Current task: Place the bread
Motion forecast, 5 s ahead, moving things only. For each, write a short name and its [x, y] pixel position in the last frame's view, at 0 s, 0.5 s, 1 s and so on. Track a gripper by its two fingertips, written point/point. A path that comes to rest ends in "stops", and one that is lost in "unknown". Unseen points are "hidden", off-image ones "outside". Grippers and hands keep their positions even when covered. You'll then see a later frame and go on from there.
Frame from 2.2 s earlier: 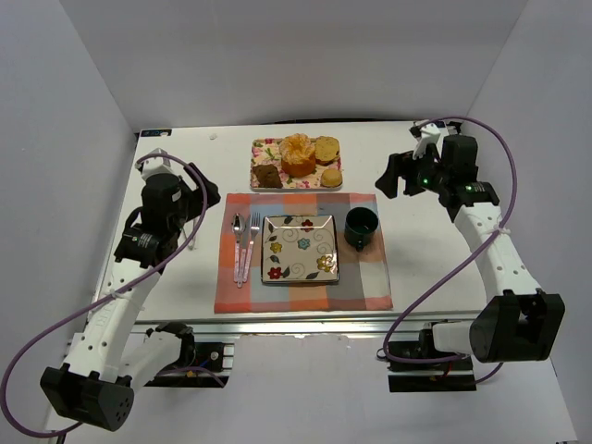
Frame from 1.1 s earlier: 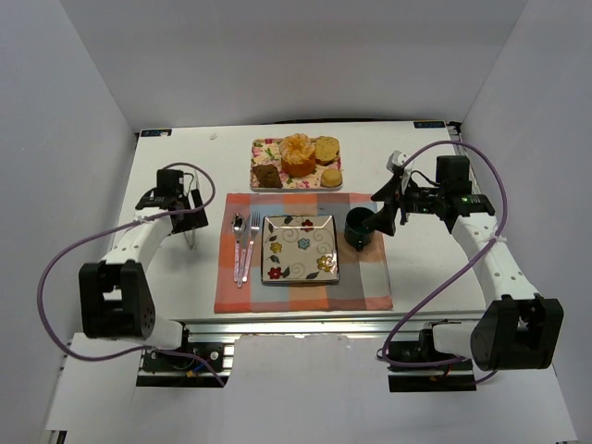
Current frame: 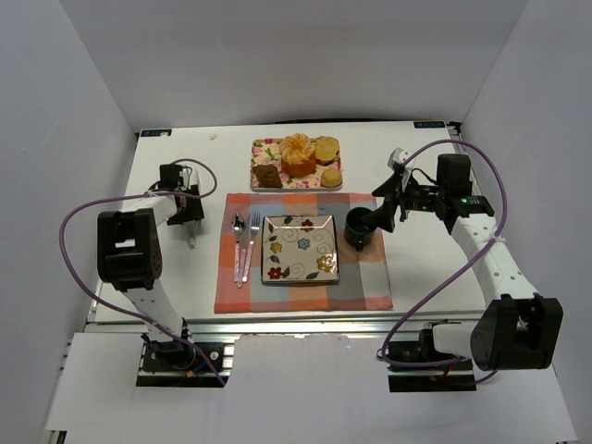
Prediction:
metal tongs: [192, 208] [209, 181] [241, 169] [292, 175] [309, 190] [313, 190] [314, 188] [315, 186] [315, 185] [307, 198] [286, 234]
small round yellow bun: [331, 178] [331, 178] [331, 178] [331, 178] [331, 178] [331, 178] [331, 177] [331, 177] [331, 176] [325, 188] [310, 223]
robot's left gripper: [182, 222]/[199, 218] [192, 205]/[194, 204] [244, 181]/[255, 176] [286, 186]/[297, 183] [302, 199]/[315, 197] [300, 200]/[314, 199] [303, 194]/[318, 193] [303, 196]/[319, 197] [307, 194]/[317, 194] [296, 200]/[305, 200] [273, 248]/[281, 248]

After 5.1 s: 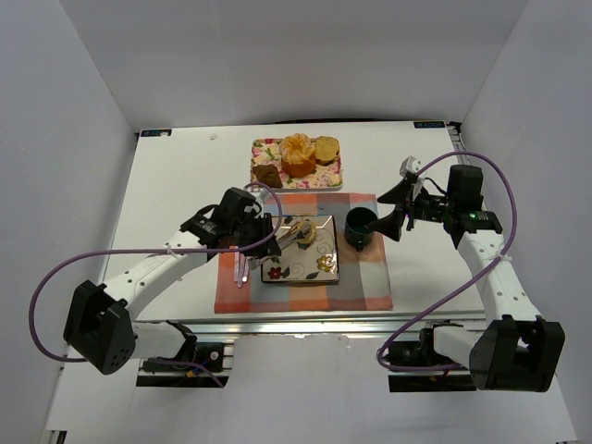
metal tongs: [280, 244] [268, 221] [255, 197] [255, 184] [260, 179] [268, 196] [268, 196] [268, 196] [268, 196] [268, 196] [265, 192]
robot's left gripper: [273, 253]/[281, 252] [269, 249]/[284, 249] [250, 208]/[265, 207] [242, 188]/[258, 185] [247, 186]/[264, 182] [251, 191]/[268, 187] [253, 190]/[269, 186] [253, 198]/[269, 194] [257, 211]/[268, 209] [262, 211]/[264, 211] [262, 207]/[262, 207]

